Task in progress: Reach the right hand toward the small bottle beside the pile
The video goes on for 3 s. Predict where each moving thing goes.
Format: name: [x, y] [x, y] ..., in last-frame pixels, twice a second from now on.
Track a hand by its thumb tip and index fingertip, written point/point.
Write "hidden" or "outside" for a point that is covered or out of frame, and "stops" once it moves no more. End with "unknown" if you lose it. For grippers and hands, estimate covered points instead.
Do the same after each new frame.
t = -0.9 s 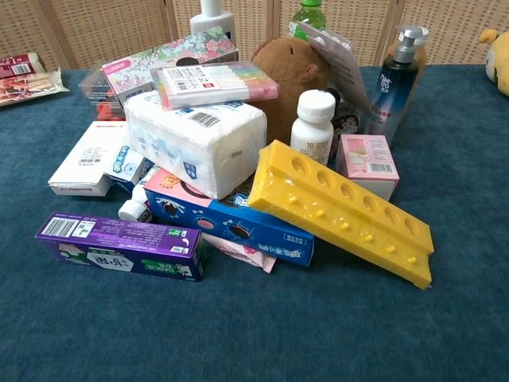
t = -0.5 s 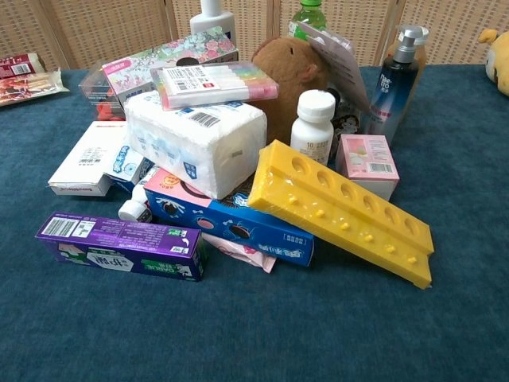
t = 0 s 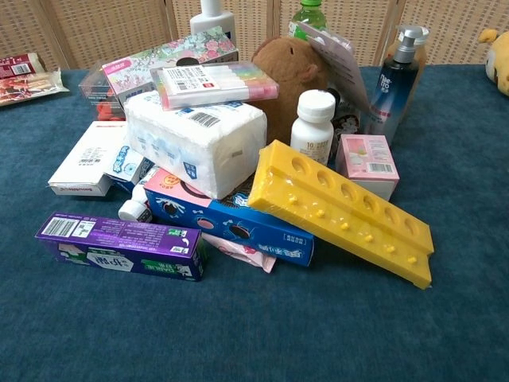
dark blue pump bottle: [391, 92] [391, 92] [391, 92] [391, 92] [392, 92] [413, 66] [441, 26]
five-fingered robot hand: outside [454, 127]/[469, 54] [418, 98]/[445, 27] [391, 100]/[416, 34] [391, 95]/[425, 35] [410, 68]/[443, 25] outside

